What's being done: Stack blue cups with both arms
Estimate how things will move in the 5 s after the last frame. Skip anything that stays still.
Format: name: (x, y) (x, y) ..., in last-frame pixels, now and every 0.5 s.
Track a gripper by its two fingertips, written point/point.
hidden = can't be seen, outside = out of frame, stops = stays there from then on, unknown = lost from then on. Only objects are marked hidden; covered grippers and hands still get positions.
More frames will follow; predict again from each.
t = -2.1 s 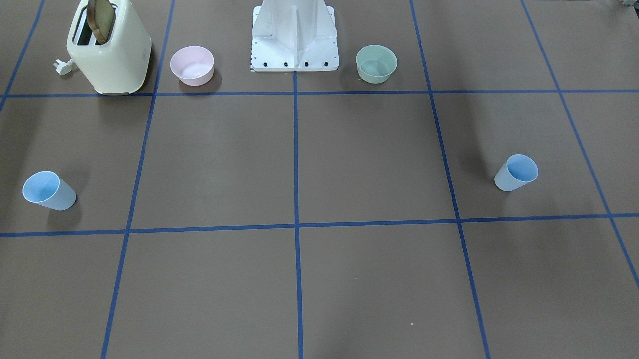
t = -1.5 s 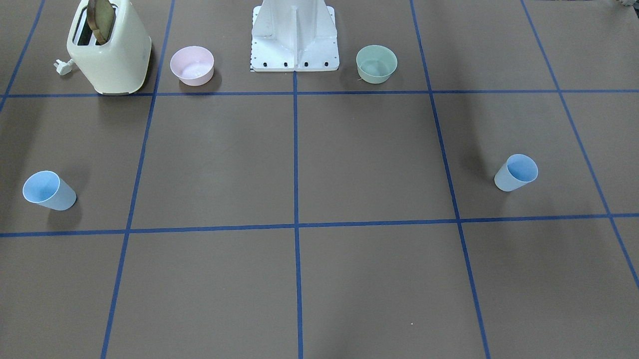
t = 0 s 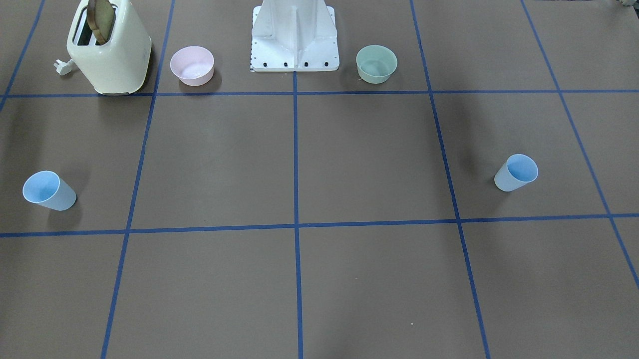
light blue cup: (516, 174) (516, 174) (516, 174) (515, 173) (511, 173) (459, 168) (391, 160) (299, 148) (293, 151) stops
robot's left gripper: outside outside/(611, 162) (577, 184)/(540, 173) (546, 184)/(521, 176) (525, 178)/(524, 178) (500, 173)/(499, 172) (400, 165)/(400, 164) (318, 150)/(317, 150) (308, 154)/(307, 154) (307, 158)/(305, 158) (326, 158)/(295, 155)

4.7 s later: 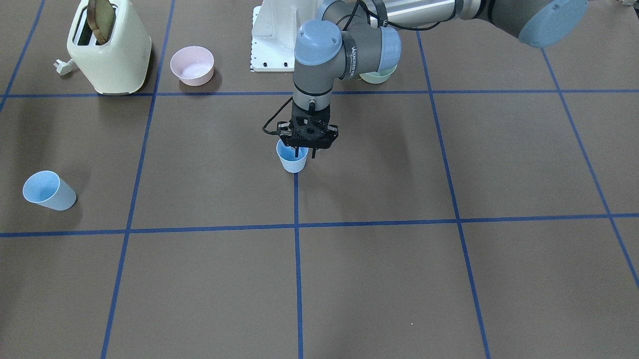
light blue cup: (49, 190) (49, 190) (49, 190) (49, 190) (49, 190) (49, 190) (49, 190) (49, 190) (44, 190) (79, 188) (148, 176)
robot's left gripper: (311, 158)/(300, 158) (347, 158)/(310, 153) (467, 165)/(425, 155) outside/(618, 165) outside outside stops
robot's right gripper: outside outside outside outside (25, 169)/outside (43, 175)/(0, 191) (40, 187)/(4, 200) (29, 193)/(19, 197) (24, 193)/(23, 194) (24, 193)/(23, 193) (132, 178)/(131, 178)

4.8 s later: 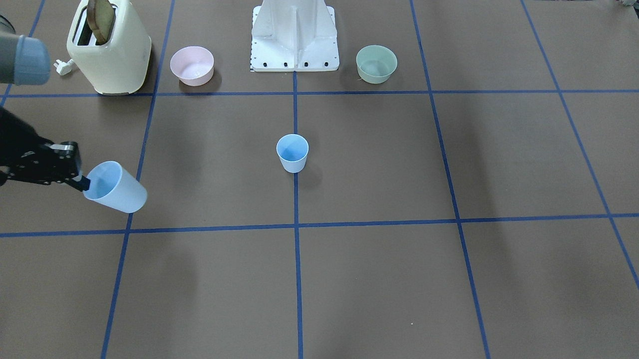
light blue cup: (115, 186) (212, 155) (276, 135) (286, 133) (288, 136) (291, 139) (292, 143) (292, 148) stops
robot's right gripper: (86, 187)/(85, 187) (211, 153)/(210, 153) (263, 127)/(262, 127) (269, 128)/(268, 128) (273, 127)/(272, 127) (276, 133)/(275, 133) (277, 137)/(275, 137) (286, 144)/(262, 144) (242, 170)/(197, 172) (88, 216)/(31, 224) outside

